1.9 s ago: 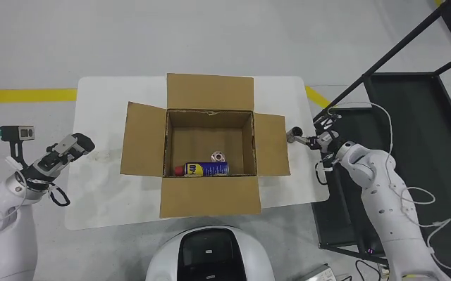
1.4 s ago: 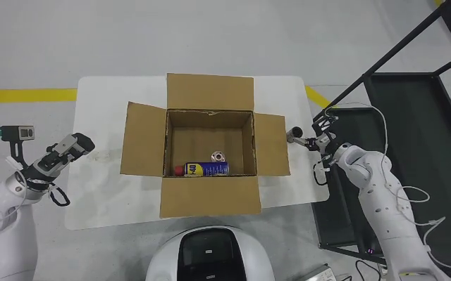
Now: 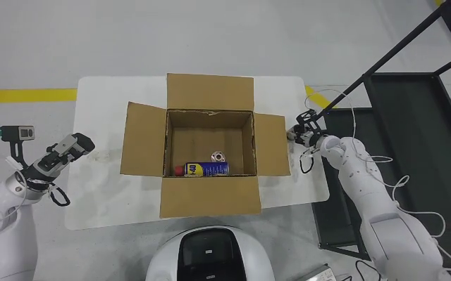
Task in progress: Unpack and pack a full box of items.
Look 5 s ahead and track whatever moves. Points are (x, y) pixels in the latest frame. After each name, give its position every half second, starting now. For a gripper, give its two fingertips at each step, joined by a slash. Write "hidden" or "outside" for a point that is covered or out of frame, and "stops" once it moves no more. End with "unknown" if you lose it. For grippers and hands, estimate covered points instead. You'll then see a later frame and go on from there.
dark metal cylinder: (293, 133) (278, 131) (262, 129) (245, 129) (224, 132) (208, 136) (202, 141) (201, 147) (208, 152) stops
robot's left gripper: (91, 136)/(72, 138) (91, 136)/(72, 138) (91, 136)/(72, 138) (91, 136)/(72, 138) (91, 136)/(72, 138) (91, 136)/(72, 138) (91, 136)/(72, 138) (91, 136)/(72, 138) (92, 136)/(74, 138) (119, 132)/(116, 128) (146, 124)/(141, 118)
robot's right gripper: (287, 133)/(295, 129) (300, 116)/(310, 110) (256, 132)/(263, 120) (243, 136)/(249, 124) (228, 142)/(233, 128) (199, 143)/(201, 131) (197, 150)/(199, 138) (191, 160)/(193, 127) (207, 171)/(207, 128) (228, 173)/(231, 134) (228, 173)/(231, 134)

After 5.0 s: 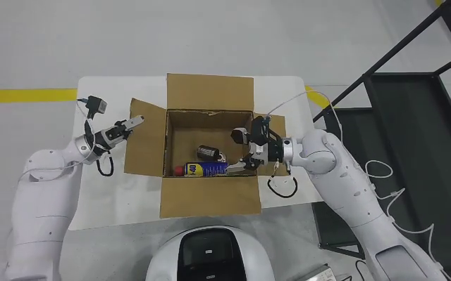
robot's left gripper: (146, 124)/(141, 118) (177, 131)/(178, 131) (184, 140)/(196, 147) (184, 142)/(194, 147) (153, 126)/(148, 129) (134, 130)/(125, 128) (145, 108)/(136, 102) (145, 100)/(136, 89) (143, 90)/(144, 80) (156, 84)/(165, 74) (159, 83)/(173, 74)
robot's right gripper: (228, 173)/(231, 134) (274, 142)/(278, 123) (280, 139)/(285, 138) (274, 149)/(270, 134) (238, 157)/(238, 137) (222, 159)/(227, 139) (250, 177)/(245, 156) (251, 181)/(248, 160) (259, 168)/(254, 159) (274, 175)/(262, 180) (271, 177)/(263, 186)

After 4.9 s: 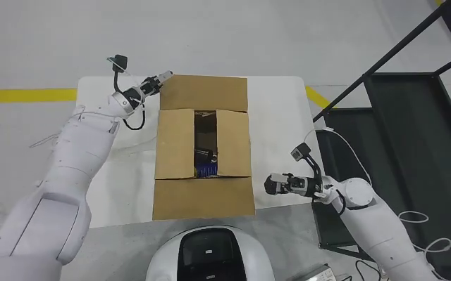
robot's left gripper: (158, 82)/(171, 73) (165, 79)/(172, 66) (173, 87)/(174, 81) (170, 106)/(173, 107) (163, 114)/(167, 118) (163, 117)/(166, 121) (152, 112)/(153, 115) (125, 108)/(114, 105) (126, 111)/(115, 107) (123, 106)/(113, 95) (119, 125)/(93, 111)
robot's right gripper: (273, 175)/(263, 183) (269, 169)/(268, 179) (256, 200)/(252, 207) (255, 191)/(244, 199) (257, 164)/(244, 168) (240, 150)/(239, 151) (237, 137)/(239, 141) (235, 133)/(242, 139) (232, 131)/(241, 139) stops

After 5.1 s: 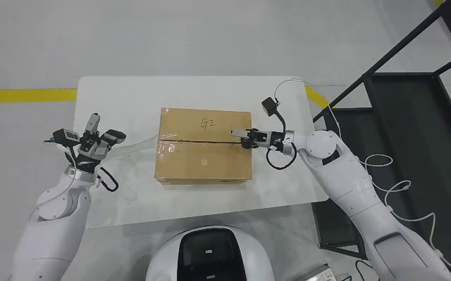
clear tape strip: (132, 148) (132, 148) (132, 148) (132, 148) (132, 148) (132, 148) (132, 147) (132, 145) (134, 139) (137, 135) (153, 138)
robot's left gripper: (121, 128)/(94, 115) (126, 134)/(100, 123) (131, 141)/(106, 129) (150, 156)/(126, 142) (156, 160)/(133, 145) (156, 155)/(130, 138) (142, 146)/(127, 137) (135, 142)/(126, 137) (131, 132)/(130, 132) (149, 129)/(149, 129) (164, 134)/(164, 133)

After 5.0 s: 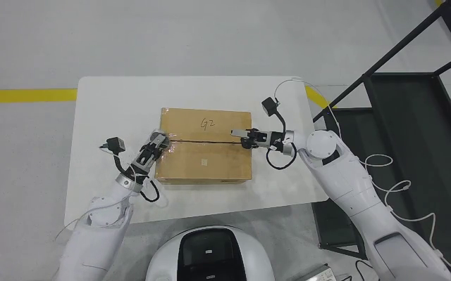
clear tape strip: (153, 138) (163, 142) (172, 144) (180, 146) (183, 146) (178, 146) (178, 145) (179, 144) (179, 144) (180, 143) (180, 140)
robot's left gripper: (164, 134)/(164, 133) (174, 136)/(175, 136) (175, 141)/(187, 144) (192, 145)/(209, 151) (207, 153)/(223, 161) (198, 160)/(206, 164) (189, 155)/(191, 153) (161, 148)/(155, 144) (122, 138)/(109, 131) (99, 134)/(81, 125) (88, 136)/(62, 129)
robot's right gripper: (232, 131)/(241, 139) (232, 131)/(241, 139) (232, 131)/(241, 139) (232, 131)/(241, 139) (232, 131)/(241, 139) (232, 131)/(241, 139) (232, 131)/(241, 139) (232, 131)/(241, 139) (216, 131)/(221, 139) (178, 135)/(194, 142) (167, 136)/(188, 144)

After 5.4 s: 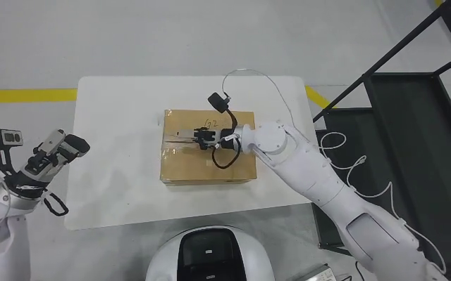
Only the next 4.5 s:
clear tape strip: (180, 137) (188, 132) (187, 132) (188, 132) (193, 133) (196, 137) (196, 139) (197, 140) stops
robot's left gripper: (85, 136)/(59, 133) (86, 136)/(59, 134) (82, 137)/(51, 136) (86, 139)/(64, 132) (83, 142)/(51, 128) stops
robot's right gripper: (178, 132)/(200, 140) (198, 130)/(217, 139) (187, 123)/(203, 133) (179, 129)/(199, 139) (191, 134)/(211, 141) (177, 135)/(196, 141) (181, 137)/(203, 142) (202, 135)/(222, 141) (189, 131)/(211, 137) (207, 134)/(229, 143)

